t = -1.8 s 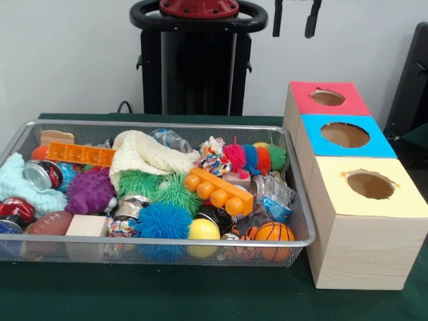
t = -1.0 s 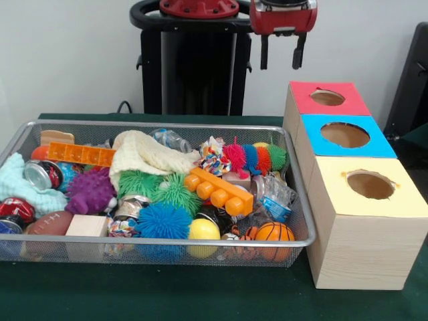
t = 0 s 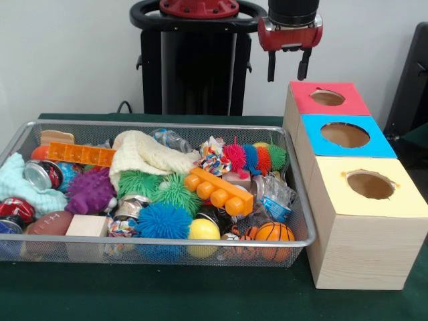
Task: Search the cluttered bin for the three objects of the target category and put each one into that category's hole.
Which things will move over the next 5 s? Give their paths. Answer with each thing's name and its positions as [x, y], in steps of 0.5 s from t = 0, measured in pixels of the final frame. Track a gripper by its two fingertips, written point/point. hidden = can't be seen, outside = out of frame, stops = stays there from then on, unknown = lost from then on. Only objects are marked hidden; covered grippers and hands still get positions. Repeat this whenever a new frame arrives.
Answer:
gripper: [295, 80]/[274, 82] [295, 80]/[274, 82] [296, 88]/[275, 90] [300, 92]/[276, 94] [272, 100]/[245, 102] [250, 116]/[222, 116] [261, 126]/[235, 128] [276, 136]/[252, 138] [276, 145]/[252, 147] [286, 156]/[264, 159] [289, 154]/[270, 157]

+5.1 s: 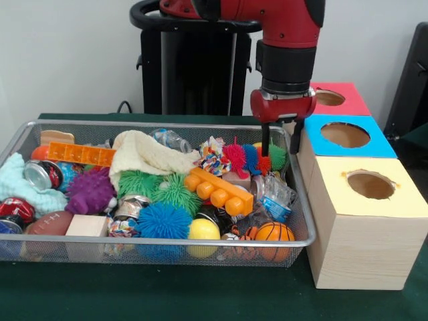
gripper: [288, 154]/[268, 157] [276, 147]/[256, 150] [271, 130]/[250, 132] [281, 134]/[260, 136] [278, 157]/[255, 159] [262, 188]/[239, 189] [263, 190]/[240, 191] [266, 189]/[244, 190] [267, 179]/[245, 179] [275, 173]/[253, 174] [294, 176]/[272, 177]

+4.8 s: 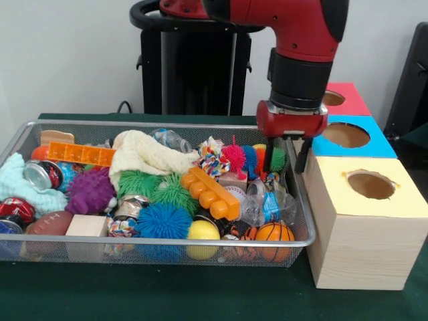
gripper: [288, 173]/[265, 173] [292, 182]/[269, 182] [284, 194]/[260, 194] [262, 201]/[237, 201] [268, 201]/[243, 200] [306, 193]/[281, 188] [287, 197]/[263, 188] [281, 180]/[258, 170] [310, 145]/[287, 134] [276, 141]/[259, 128] [227, 139]/[215, 126]

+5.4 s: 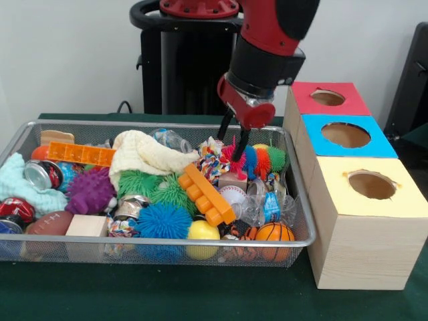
crushed clear plastic bottle: [267, 209] [267, 209] [266, 211] [267, 206] [266, 204] [265, 204] [264, 205] [261, 199] [258, 194] [261, 198] [261, 200]
gripper: [229, 153]/[218, 139] [249, 184]/[237, 169] [254, 197]/[242, 181] [255, 208]/[242, 190] [263, 211]/[249, 193] [274, 222]/[258, 204] [275, 237]/[260, 220] [269, 236]/[255, 219] [263, 208]/[250, 193] [269, 195]/[255, 180] [267, 198]/[253, 183]

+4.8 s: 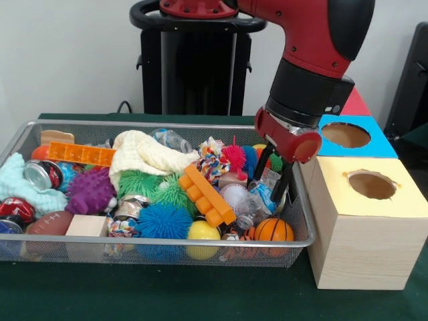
crushed clear plastic bottle: [261, 198] [260, 204] [257, 209] [263, 207] [266, 207] [268, 205] [270, 203] [278, 196] stops
gripper: [268, 196]/[255, 181] [259, 216]/[247, 200] [247, 231]/[235, 216] [249, 232]/[237, 218] [248, 229]/[241, 220] [248, 225]/[243, 220] [248, 221]/[244, 216] [257, 192]/[257, 192] [239, 161]/[239, 161] [210, 156]/[209, 155] [238, 167]/[226, 155]

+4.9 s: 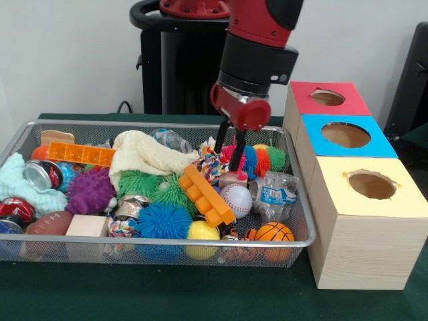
gripper: [228, 166]/[216, 154] [261, 163]/[247, 151] [268, 164]/[253, 152] [269, 162]/[254, 149] [282, 153]/[266, 140] [291, 155]/[274, 142] [278, 169]/[262, 155] [254, 187]/[240, 172] [256, 199]/[241, 184] [274, 205]/[259, 190] [274, 205]/[259, 190]

